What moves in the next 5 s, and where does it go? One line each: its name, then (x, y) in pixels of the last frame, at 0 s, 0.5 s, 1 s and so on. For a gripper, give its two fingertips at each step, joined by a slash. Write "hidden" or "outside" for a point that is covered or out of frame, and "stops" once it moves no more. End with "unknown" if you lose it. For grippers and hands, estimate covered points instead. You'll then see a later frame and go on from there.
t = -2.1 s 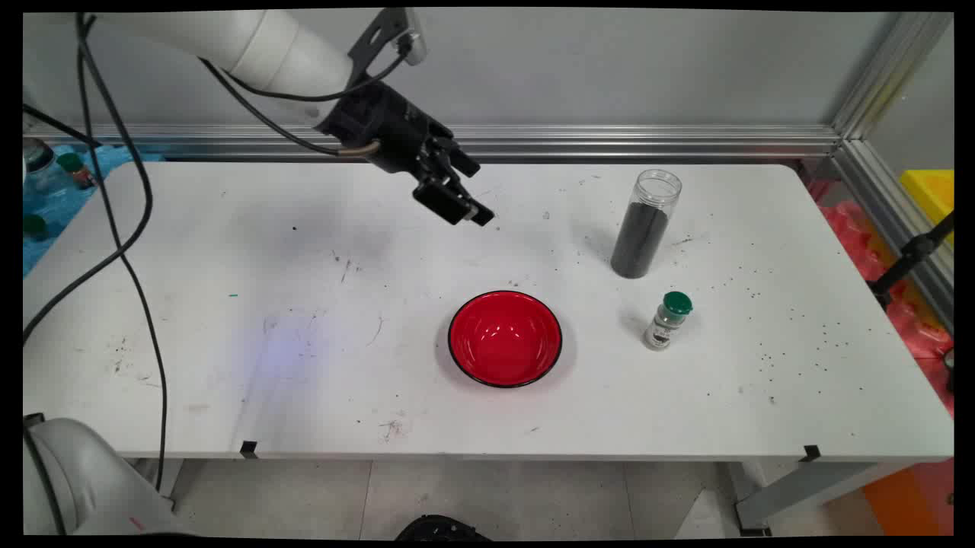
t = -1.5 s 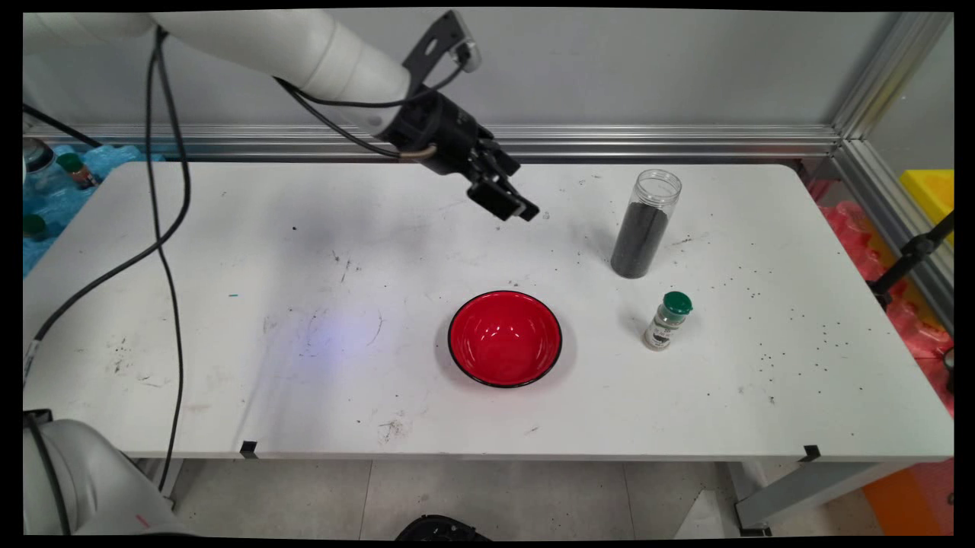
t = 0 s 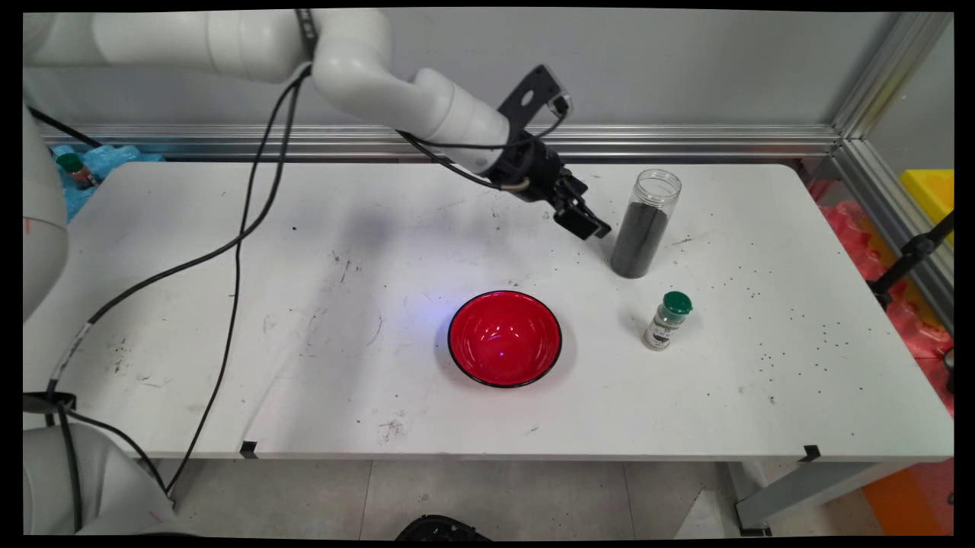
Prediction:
clear jar of black granules: (646, 224) (646, 224) (646, 224) (646, 222) (646, 222) (646, 222) (646, 221) (646, 220) (648, 216) (651, 194) (653, 172)
black two-finger gripper: (606, 233)/(587, 189) (621, 239)/(602, 198) (635, 245)/(617, 207) (639, 247)/(623, 209) (644, 250)/(629, 212) (650, 252)/(636, 215) (654, 252)/(642, 217) (657, 248)/(643, 222) (657, 243)/(644, 218) (661, 222)/(646, 197) (664, 202)/(649, 176)

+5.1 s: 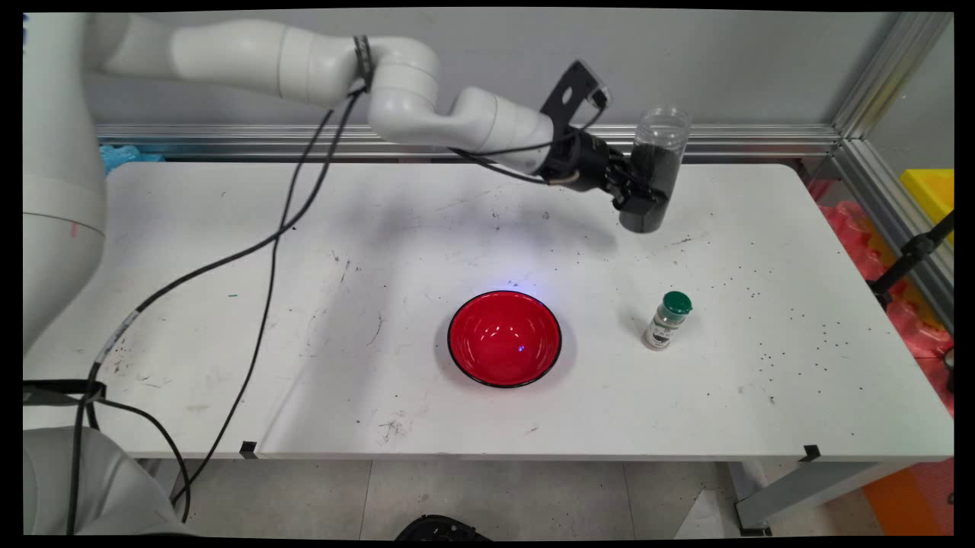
clear jar of black granules: (654, 169) (597, 156) (565, 147) (569, 144) (577, 144) (583, 150) (582, 162) (568, 176) (556, 194) (545, 216) (535, 237)
black two-finger gripper: (664, 199)/(649, 174) (604, 186)/(592, 160) (570, 178)/(559, 152) (573, 178)/(563, 151) (577, 179)/(572, 151) (579, 185)/(581, 151) (574, 198)/(581, 153) (559, 210)/(575, 159) (542, 222)/(566, 171) (527, 234)/(558, 192) (519, 243)/(559, 216)

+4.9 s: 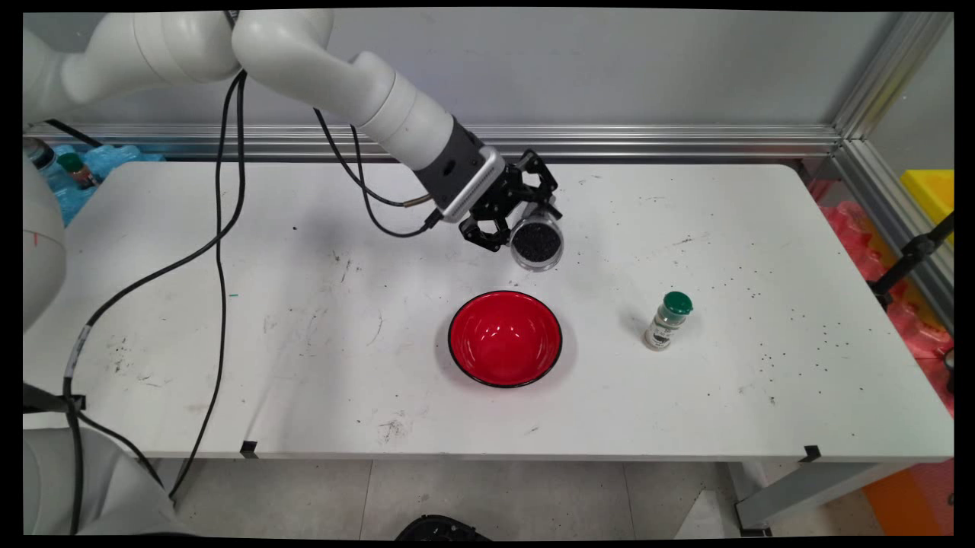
clear jar of black granules: (536, 236) (530, 245) (524, 245) (518, 245) (515, 244) (516, 243) (520, 240) (524, 236) (528, 233) (531, 230) (536, 227)
black two-finger gripper: (519, 244)/(559, 215) (513, 241)/(556, 224) (509, 231)/(550, 228) (509, 223)/(546, 230) (510, 217)/(545, 231) (514, 212)/(547, 231) (521, 208)/(552, 230) (528, 205)/(558, 228) (533, 202)/(562, 226) (539, 200)/(566, 224) (546, 197)/(572, 222)

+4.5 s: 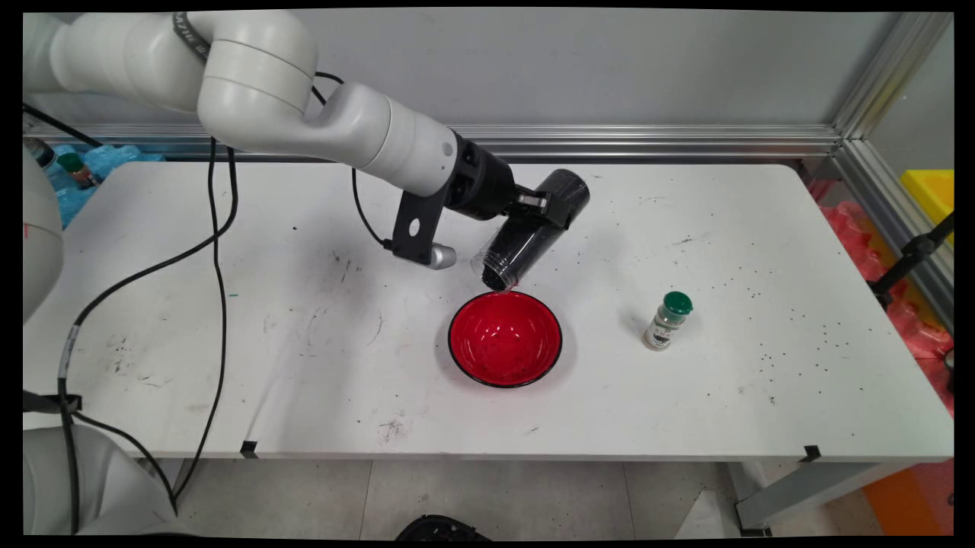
clear jar of black granules: (532, 230) (537, 227) (542, 224) (547, 225) (552, 225) (555, 225) (558, 224) stops
black two-finger gripper: (539, 199)/(567, 224) (546, 197)/(572, 222) (554, 195)/(578, 221) (559, 196)/(582, 222) (564, 196)/(587, 224) (567, 196)/(590, 224) (570, 195)/(593, 222) stops

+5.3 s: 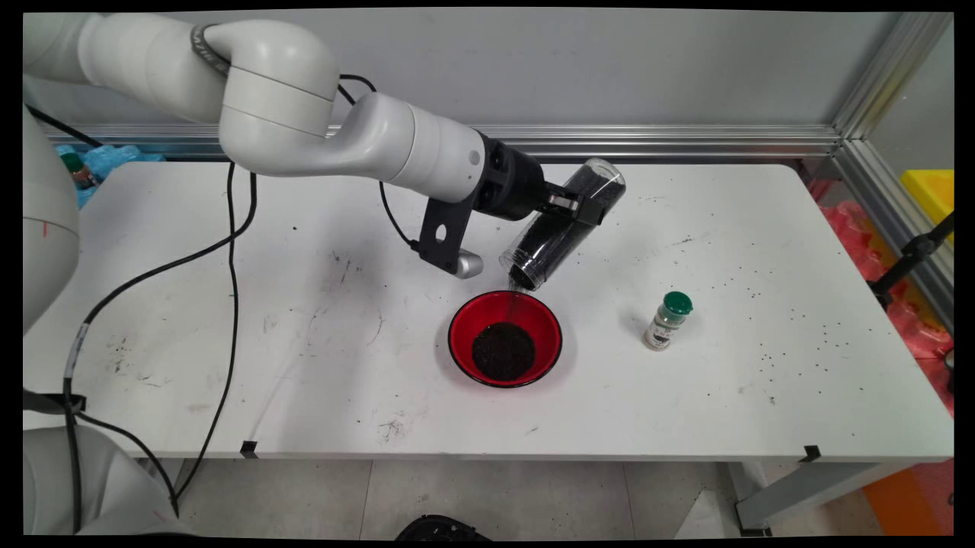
clear jar of black granules: (564, 224) (560, 228) (555, 234) (550, 240) (543, 246) (539, 247) (544, 242) (557, 230) (575, 214) (592, 202) (611, 195)
black two-finger gripper: (576, 195)/(599, 222) (571, 198)/(596, 225) (563, 202)/(591, 226) (553, 207)/(584, 227) (541, 212)/(576, 227) (526, 226)/(567, 222) (520, 241)/(563, 213) (532, 246)/(565, 202) (555, 246)/(576, 193) (577, 239)/(589, 191) (601, 233)/(603, 193)

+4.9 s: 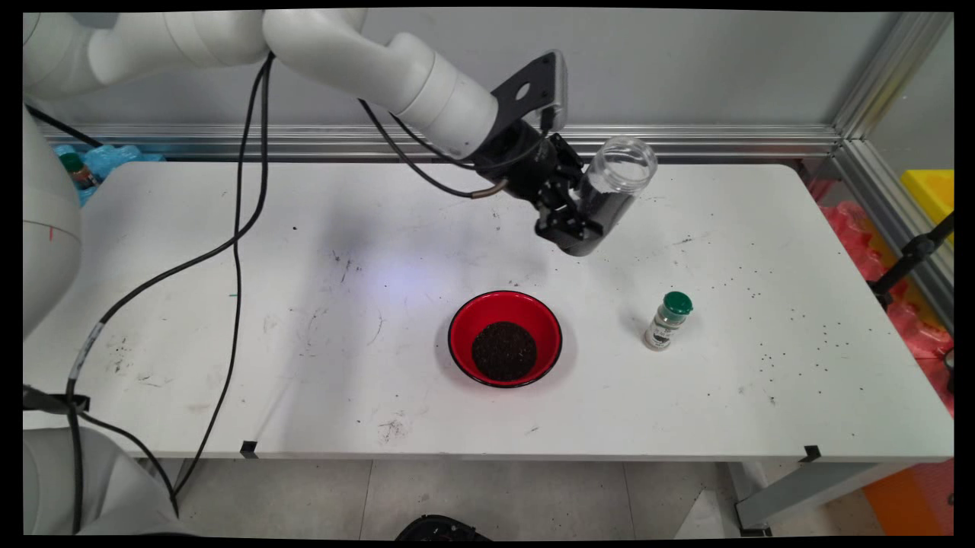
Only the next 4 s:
clear jar of black granules: (608, 195) (630, 193) (644, 195) (655, 199) (666, 204) (669, 215) (671, 221) (666, 224) (658, 225)
black two-finger gripper: (597, 233)/(600, 193) (622, 231)/(617, 194) (639, 232)/(630, 198) (653, 235)/(641, 202) (666, 237)/(652, 205) (669, 247)/(656, 215) (671, 253)/(657, 221) (666, 255)/(653, 223) (660, 258)/(648, 226)

